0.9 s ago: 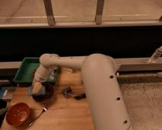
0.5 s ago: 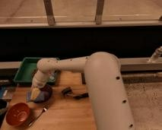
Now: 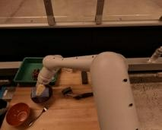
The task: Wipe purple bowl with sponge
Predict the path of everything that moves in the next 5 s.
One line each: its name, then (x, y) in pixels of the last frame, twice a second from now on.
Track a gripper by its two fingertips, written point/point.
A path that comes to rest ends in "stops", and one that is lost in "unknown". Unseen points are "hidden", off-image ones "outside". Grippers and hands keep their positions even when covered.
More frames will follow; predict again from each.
blue sponge: (40, 93) (39, 94) (38, 95) (38, 95) (38, 94) (38, 94) (40, 94) (40, 90) (37, 91) (38, 93) (43, 90)
robot's right gripper: (35, 91)/(35, 90) (36, 88)/(36, 87) (29, 93)/(29, 92) (36, 93)/(36, 92) (40, 87)/(40, 86) (34, 90)/(34, 89) (36, 92)/(36, 92) (37, 88)/(37, 87) (32, 89)/(32, 88) (33, 91)/(33, 91) (39, 87)/(39, 86)

